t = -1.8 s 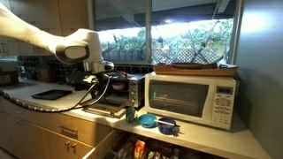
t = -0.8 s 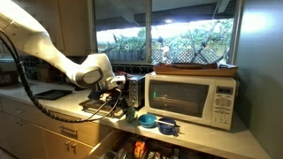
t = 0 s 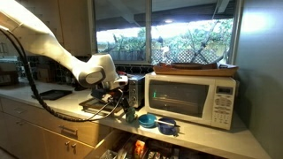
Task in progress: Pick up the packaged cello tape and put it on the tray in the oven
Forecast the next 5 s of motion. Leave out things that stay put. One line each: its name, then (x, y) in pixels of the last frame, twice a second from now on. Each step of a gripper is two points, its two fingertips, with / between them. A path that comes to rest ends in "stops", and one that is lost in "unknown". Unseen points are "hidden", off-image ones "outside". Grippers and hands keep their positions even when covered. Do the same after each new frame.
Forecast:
green packaged cello tape: (130, 115) (130, 115) (130, 115) (130, 115) (130, 113) (130, 111) (130, 109) (108, 102) (90, 95) (90, 91) (92, 87)
gripper: (126, 112)/(116, 108) (134, 112)/(124, 108) (135, 117)/(126, 114) (132, 117)/(124, 114) (132, 117)/(124, 113) (130, 116)/(127, 115) (131, 110)/(128, 109) (112, 99)/(108, 100) (91, 97)/(87, 98) (92, 91)/(88, 92) (94, 85)/(92, 87)

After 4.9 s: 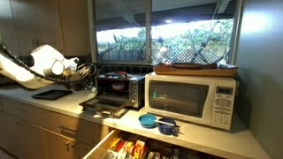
green packaged cello tape: (92, 88) (94, 86) (96, 84) (98, 82) (100, 82) (100, 82) (100, 84) (101, 85) (103, 85) (104, 84) (106, 84)
gripper: (93, 87)/(90, 89) (96, 84)/(93, 87) (97, 77)/(96, 81) (97, 80)/(96, 83) (98, 80)/(97, 84) (98, 80)/(97, 84) (96, 84)/(96, 87) (100, 85)/(100, 88) (101, 84)/(101, 88) (102, 83)/(102, 86) (105, 84)/(105, 87)

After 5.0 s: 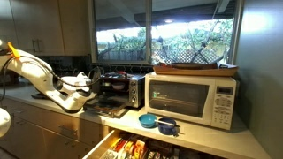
green packaged cello tape: (106, 84) (109, 85) (112, 85) (115, 86) (115, 86) (115, 86) (114, 86) (113, 86) (112, 84) (112, 86) (112, 88)
gripper: (105, 84)/(105, 87) (106, 84)/(106, 87) (108, 84)/(108, 87) (112, 84)/(112, 87) (112, 84)/(112, 87) (113, 85)/(113, 90) (111, 82)/(110, 91) (110, 82)/(110, 87) (109, 83)/(109, 83) (107, 85)/(107, 86) (108, 91)/(108, 92)

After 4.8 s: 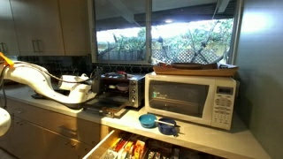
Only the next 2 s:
gripper: (108, 89)/(108, 89) (109, 90)/(109, 90) (109, 87)/(109, 88) (111, 86)/(110, 88) (110, 83)/(109, 90)

